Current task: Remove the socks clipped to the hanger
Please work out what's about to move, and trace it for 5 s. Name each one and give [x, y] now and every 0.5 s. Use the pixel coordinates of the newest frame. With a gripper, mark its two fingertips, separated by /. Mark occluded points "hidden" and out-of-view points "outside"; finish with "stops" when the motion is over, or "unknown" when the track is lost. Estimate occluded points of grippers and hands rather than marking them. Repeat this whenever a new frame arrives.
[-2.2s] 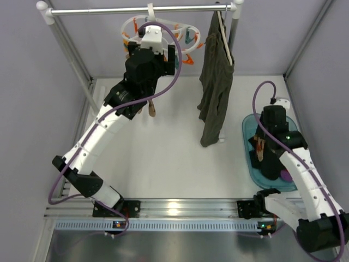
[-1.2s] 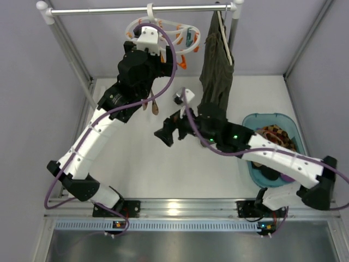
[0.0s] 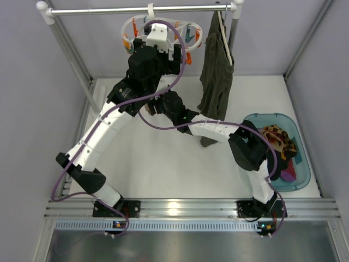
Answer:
brown checkered sock: [155, 92] [158, 92] [159, 91] [155, 92] [151, 93] [152, 95] [153, 99] [153, 100] [161, 110] [187, 125] [250, 147]
robot's left gripper: [152, 52]/[176, 56] [153, 53]/[177, 56] [153, 53]/[178, 56] [149, 62]/[173, 64] [117, 72]/[142, 69] [128, 59]/[145, 56] [132, 54]/[148, 51] [140, 52]/[152, 51] [142, 48]/[148, 48] stops
robot's right gripper: [148, 103]/[159, 96] [151, 99]/[158, 94] [152, 89]/[154, 88] [152, 93]/[152, 92] [149, 94]/[150, 94] [149, 94]/[150, 93] [151, 99]/[151, 99] [151, 100]/[151, 100] [154, 109]/[154, 109] [186, 123]/[187, 122] [247, 138]/[247, 138]

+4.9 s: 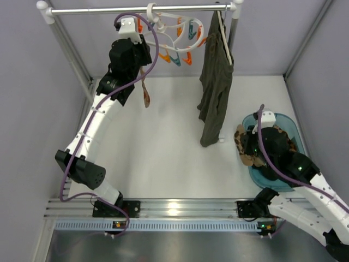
brown checkered sock: [246, 146] [264, 151] [269, 150] stops
tan and orange argyle sock: [145, 87] [149, 87] [147, 87] [152, 88] [148, 88] [151, 89] [149, 92] [147, 93] [147, 96] [146, 98] [146, 100]
robot's left gripper: [143, 48]/[149, 47] [142, 49]/[147, 48] [143, 49]/[148, 48] [146, 50]/[152, 49] [146, 50]/[152, 49] [148, 51]/[154, 50] [124, 63]/[148, 59] [128, 61]/[146, 58] [122, 54]/[138, 51] [123, 52]/[139, 49] [131, 47]/[133, 47]
robot's right gripper: [242, 137]/[242, 137] [262, 130]/[277, 134] [217, 130]/[232, 127] [151, 128]/[168, 116] [144, 101]/[159, 93] [146, 90]/[146, 90] [147, 92]/[147, 92] [144, 93]/[144, 93] [144, 95]/[144, 95] [142, 98]/[143, 97] [143, 100]/[143, 100]

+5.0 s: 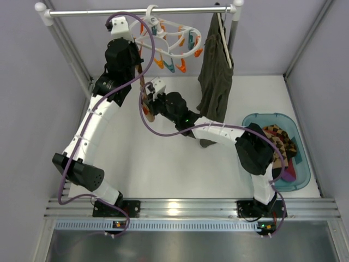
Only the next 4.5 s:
white clip hanger: [165, 38] [165, 38] [160, 37] stops
tan and orange argyle sock: [146, 100] [154, 118] [169, 130] [223, 142] [262, 148] [265, 149] [266, 147] stops
robot's left gripper: [131, 47]/[133, 47] [131, 47]/[133, 46] [120, 55]/[142, 52] [106, 84]/[128, 78] [105, 111]/[127, 106] [96, 128]/[119, 123] [91, 132]/[114, 125] [90, 132]/[114, 131] [92, 141]/[115, 141] [91, 144]/[115, 144]
robot's right gripper: [143, 101]/[143, 101] [149, 109]/[149, 109] [165, 123]/[165, 123] [218, 134]/[218, 134] [266, 129]/[267, 129] [263, 148]/[263, 148] [266, 126]/[286, 136] [269, 121]/[296, 122] [274, 145]/[302, 145] [275, 146]/[302, 147]

